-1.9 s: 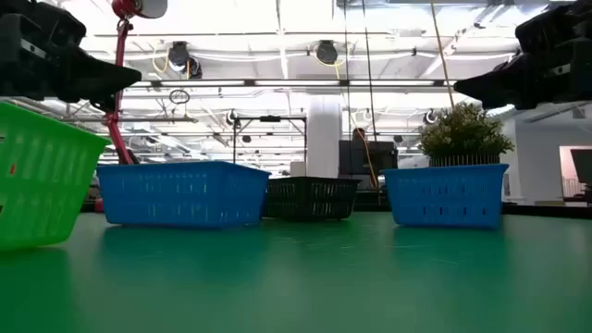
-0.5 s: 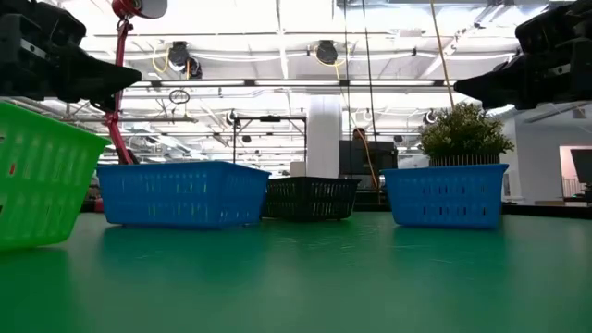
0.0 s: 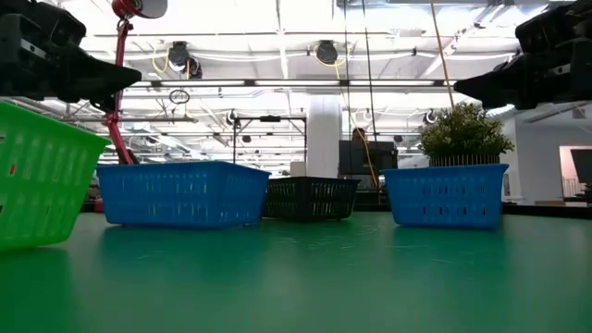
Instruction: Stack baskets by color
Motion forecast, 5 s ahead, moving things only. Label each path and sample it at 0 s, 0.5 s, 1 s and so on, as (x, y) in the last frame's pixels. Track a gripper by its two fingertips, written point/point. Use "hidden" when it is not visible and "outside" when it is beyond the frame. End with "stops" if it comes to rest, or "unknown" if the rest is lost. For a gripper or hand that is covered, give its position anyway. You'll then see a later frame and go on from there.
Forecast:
robot's right gripper: (459, 99)/(459, 99) (459, 99)/(459, 99) (459, 99)/(459, 99) (459, 99)/(459, 99) (459, 98)/(459, 98) (457, 64)/(457, 64) outside outside outside outside outside

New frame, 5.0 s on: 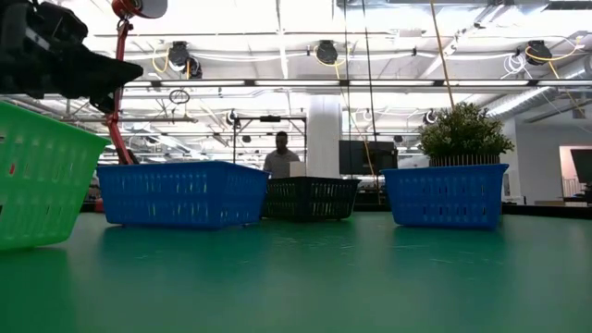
robot's left gripper: (139, 64)/(139, 64) outside outside outside outside outside outside outside outside stops
robot's right gripper: outside outside outside outside outside outside outside (370, 46)/(370, 46) (378, 103)/(378, 103) (403, 155)/(401, 157) (411, 172)/(407, 173)

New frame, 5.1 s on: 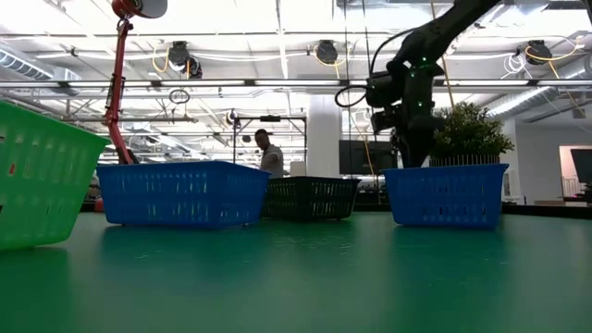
black plastic basket: hidden hidden hidden hidden (460, 185) (482, 169) (496, 133) hidden hidden hidden hidden
robot's right gripper: (414, 176)/(409, 177) (419, 190)/(414, 190) (415, 191)/(414, 190) (414, 188)/(414, 188) (430, 164)/(430, 164) (446, 140)/(445, 140) (456, 108)/(456, 108) (467, 54)/(467, 54) outside outside outside

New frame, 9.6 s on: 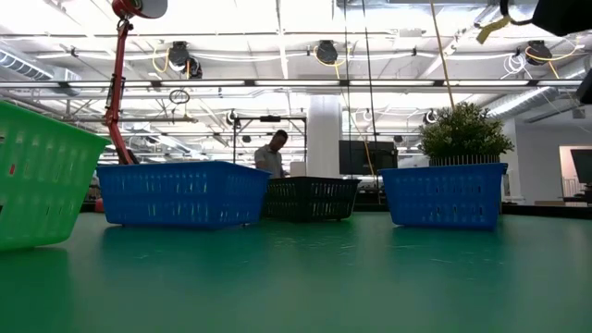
blue plastic basket: (182, 194) (182, 194) (182, 194) (182, 194) (179, 194) (164, 193) (137, 139) (88, 35) (51, 0) hidden hidden
robot's left gripper: outside outside (183, 49)/(200, 42) (141, 135)/(167, 133) (138, 187)/(162, 187) (150, 187)/(151, 187) (143, 127)/(143, 127) (105, 30)/(105, 29) outside outside outside
robot's right gripper: outside outside outside/(566, 18) outside/(565, 14) outside/(561, 14) outside/(529, 28) (502, 4)/(500, 40) (483, 17)/(483, 49) (480, 19)/(479, 51) (475, 22)/(475, 53) (470, 12)/(470, 44)

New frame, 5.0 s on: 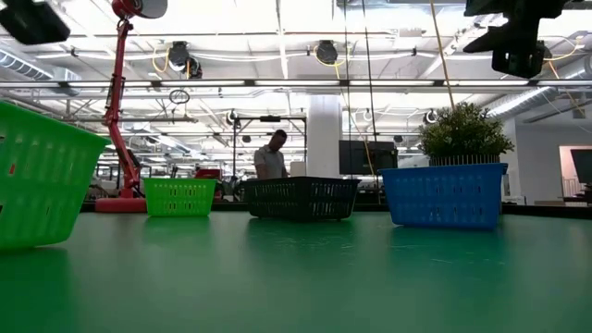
robot's left gripper: outside outside outside outside outside (27, 53)/outside (153, 108)/(151, 96) (173, 141)/(176, 136) (180, 170)/(185, 166) (185, 182)/(188, 180) (185, 187)/(185, 186)
robot's right gripper: (470, 12)/(470, 44) (466, 13)/(466, 44) (463, 7)/(463, 39) (462, 6)/(462, 38) (460, 2)/(461, 35) outside/(422, 16) outside outside/(358, 6) (360, 17)/(359, 37) (371, 31)/(369, 49) (378, 30)/(374, 48)

